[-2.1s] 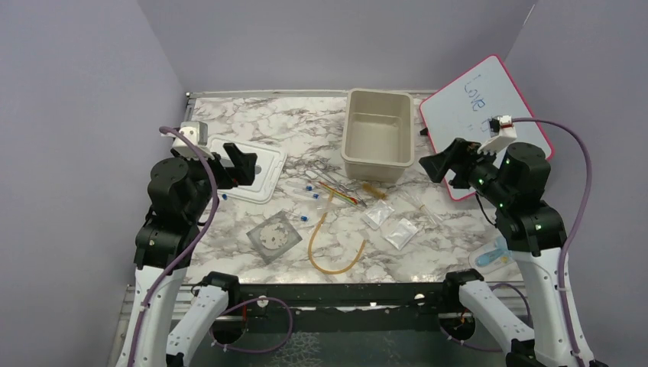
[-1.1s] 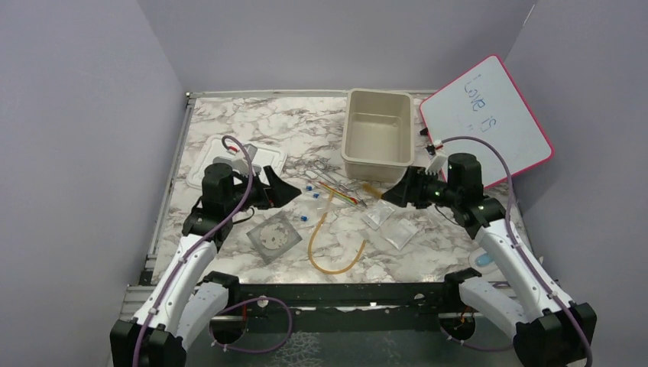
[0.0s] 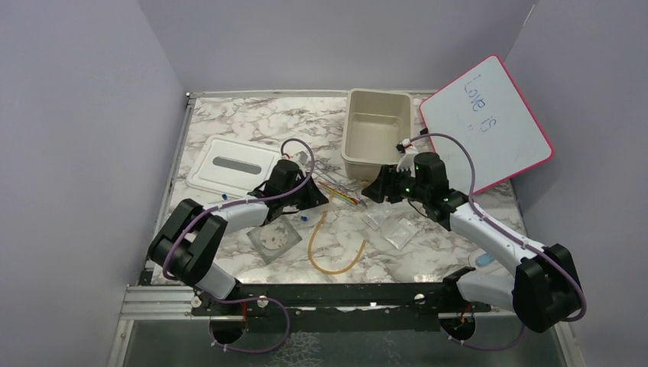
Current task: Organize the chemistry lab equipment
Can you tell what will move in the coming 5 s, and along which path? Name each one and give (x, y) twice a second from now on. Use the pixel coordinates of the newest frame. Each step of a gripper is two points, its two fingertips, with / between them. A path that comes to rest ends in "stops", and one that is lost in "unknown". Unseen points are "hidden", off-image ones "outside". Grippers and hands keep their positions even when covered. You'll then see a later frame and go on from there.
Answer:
clear plastic funnel: (323, 203) (330, 194) (337, 182) (341, 171) (348, 121) (359, 112) (361, 119) (363, 125) stops
robot's left gripper: (327, 200)/(328, 200) (327, 191)/(327, 191) (329, 179)/(329, 179) (332, 171)/(332, 171) (300, 138)/(322, 136) (283, 151)/(308, 153) (283, 157)/(308, 159) (286, 159)/(311, 162) (270, 156)/(299, 157) (249, 145)/(280, 143) (242, 143)/(274, 141)
robot's right gripper: (363, 191)/(375, 189) (358, 192)/(370, 190) (354, 179)/(358, 184) (353, 170)/(353, 170) (358, 117)/(359, 117) (373, 117)/(374, 117) (366, 118)/(369, 118) (361, 111)/(372, 110) (348, 125)/(355, 124) (311, 213)/(320, 208) (309, 255)/(319, 248)

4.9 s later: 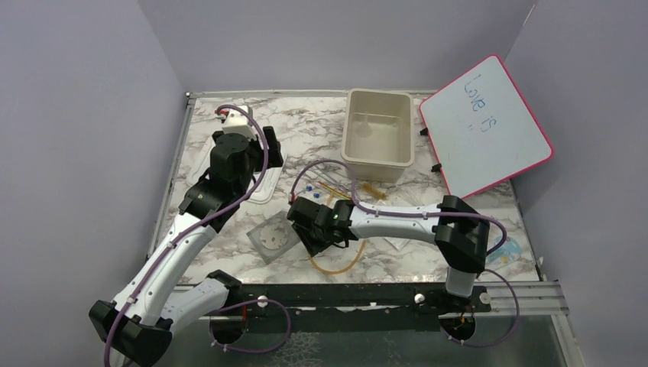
amber rubber tubing: (330, 242) (330, 242) (334, 240) (324, 224) (341, 168) (361, 119) (365, 136) (367, 142) hidden (371, 140) (371, 140)
robot's left gripper: (246, 145)/(277, 142) (232, 137)/(265, 135) (232, 138)/(265, 136) (229, 134)/(263, 131) (231, 136)/(264, 133) (252, 145)/(282, 144) (258, 151)/(288, 150) (260, 154)/(289, 153) (260, 154)/(289, 153) (240, 148)/(271, 143) (237, 150)/(268, 144)
robot's right gripper: (310, 250)/(320, 243) (310, 259)/(317, 254) (314, 254)/(314, 254) (305, 218)/(305, 218) (320, 138)/(320, 138) (362, 83)/(362, 83) (362, 125)/(362, 125) (355, 149)/(357, 148) (350, 139)/(357, 137) (318, 178)/(325, 172) (330, 194)/(336, 188)

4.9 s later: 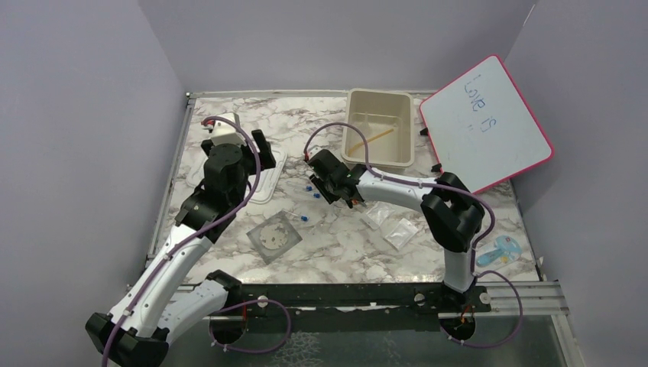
clear pipette: (328, 186) (328, 186) (328, 186) (328, 186) (328, 184) (341, 145) (383, 119) (382, 142) (383, 144) hidden hidden
robot's left gripper: (236, 148)/(267, 142) (239, 150)/(270, 145) (240, 150)/(271, 146) (243, 151)/(273, 147) (243, 151)/(274, 147) (242, 152)/(273, 148) (251, 155)/(281, 151) (260, 162)/(289, 159) (261, 163)/(290, 160) (261, 162)/(289, 160) (242, 159)/(271, 152)
robot's right gripper: (328, 194)/(335, 188) (331, 195)/(334, 192) (329, 198)/(330, 197) (327, 204)/(329, 202) (333, 198)/(333, 198) (336, 146)/(336, 146) (383, 111)/(383, 111) (385, 143)/(385, 143) (383, 145)/(389, 145) (372, 124)/(384, 122) (322, 177)/(333, 168)

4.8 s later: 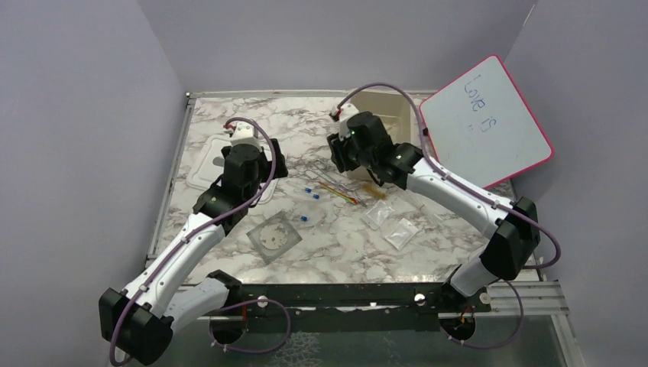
multicolored plastic spatulas: (338, 193) (338, 193) (338, 193) (338, 193) (336, 197) (333, 201) (335, 197) (348, 162) (376, 138) (385, 137) (377, 144)
robot's left gripper: (253, 160)/(281, 156) (238, 160)/(268, 153) (245, 163)/(274, 157) (247, 164)/(276, 159) (247, 164)/(276, 159) (247, 164)/(276, 159) (247, 164)/(276, 159) (247, 164)/(276, 159) (251, 165)/(280, 161) (256, 167)/(285, 163) (258, 167)/(286, 165)
robot's right gripper: (334, 157)/(346, 150) (329, 195)/(338, 186) (339, 196)/(342, 193) (337, 196)/(342, 192) (329, 207)/(332, 205) (330, 206)/(333, 204) (335, 202)/(336, 201) (339, 165)/(340, 165) (392, 123)/(393, 123) (385, 143)/(387, 143) (381, 139)/(391, 139)

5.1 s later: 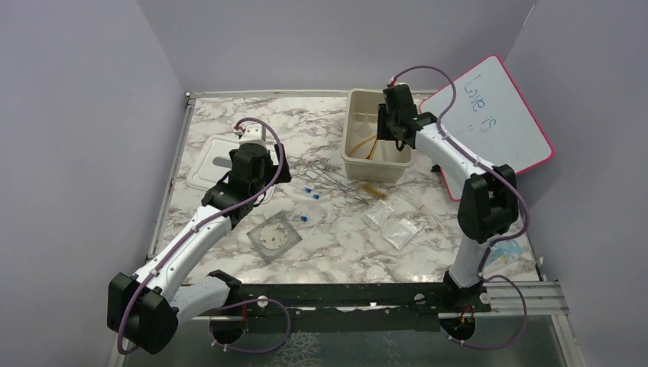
metal crucible tongs: (332, 179) (332, 179) (332, 179) (333, 181) (336, 188) (338, 196) (338, 199) (336, 199) (335, 199) (333, 186) (355, 146)
robot's left gripper: (258, 167)/(286, 164) (252, 163)/(281, 159) (237, 159)/(266, 152) (243, 161)/(272, 155) stops
robot's right gripper: (380, 134)/(391, 134) (340, 165)/(355, 156) (349, 195)/(357, 188) (346, 197)/(351, 193) (344, 203)/(346, 201) (343, 222)/(349, 218) (334, 206)/(344, 201) (334, 206)/(339, 203) (333, 202)/(336, 201) (331, 188)/(334, 186) (346, 147)/(349, 146)

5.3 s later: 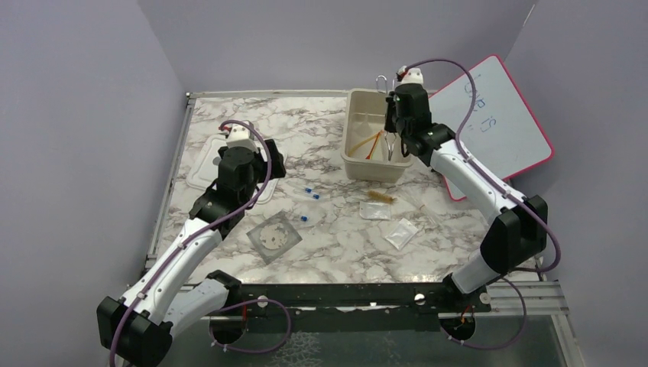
metal crucible tongs: (389, 114) (386, 129) (386, 137) stops
brown test tube brush: (382, 197) (382, 197) (382, 197) (382, 197) (382, 197) hidden hidden hidden hidden (375, 175) (388, 143)
small clear plastic bag: (375, 211) (375, 211) (375, 211) (375, 211) (375, 211) (375, 211) (367, 215) (357, 220) (351, 223) stops
robot's right gripper: (387, 115)/(390, 115) (382, 135)/(385, 135) (386, 143)/(388, 143) (380, 137)/(389, 138) (379, 141)/(389, 138) (357, 191)/(362, 184) (358, 191)/(362, 185) (357, 185)/(357, 185) (352, 177)/(352, 177) (342, 161)/(342, 161) (390, 112)/(390, 112)

